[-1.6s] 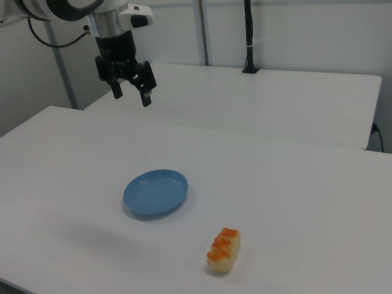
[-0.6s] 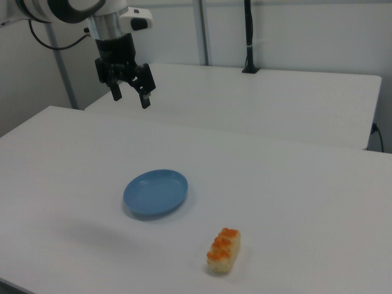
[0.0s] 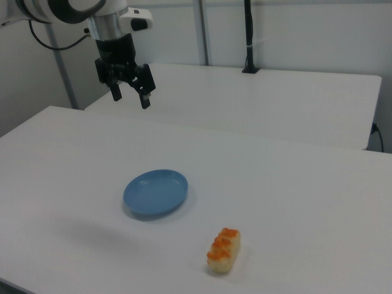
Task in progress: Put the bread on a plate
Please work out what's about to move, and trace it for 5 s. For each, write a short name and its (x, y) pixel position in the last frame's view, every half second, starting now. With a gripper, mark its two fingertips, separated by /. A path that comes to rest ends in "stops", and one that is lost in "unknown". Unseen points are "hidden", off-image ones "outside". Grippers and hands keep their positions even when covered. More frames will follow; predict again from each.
gripper: (147, 107)/(121, 101) (147, 107)/(121, 101) (147, 107)/(121, 101) (147, 107)/(121, 101) (153, 112)/(127, 104) (180, 123)/(147, 115) (216, 154)/(179, 147) (241, 222)/(205, 213) (242, 240)/(207, 231) (238, 244)/(205, 237) (235, 247)/(204, 240)

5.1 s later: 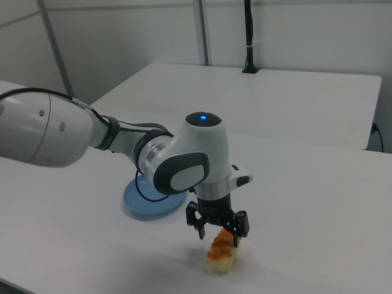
orange-topped bread roll: (224, 251) (221, 250) (219, 250) (217, 236) (201, 221) (181, 207) (160, 192) stops
gripper: (237, 246)/(205, 239) (240, 250)/(208, 242) (234, 257)/(208, 249) (227, 252)/(211, 246) (188, 189)/(176, 185) (165, 191)/(155, 187) (163, 195)/(150, 189) (168, 189)/(148, 179) (161, 141)/(139, 131) (143, 102)/(118, 93) (152, 97)/(129, 89)

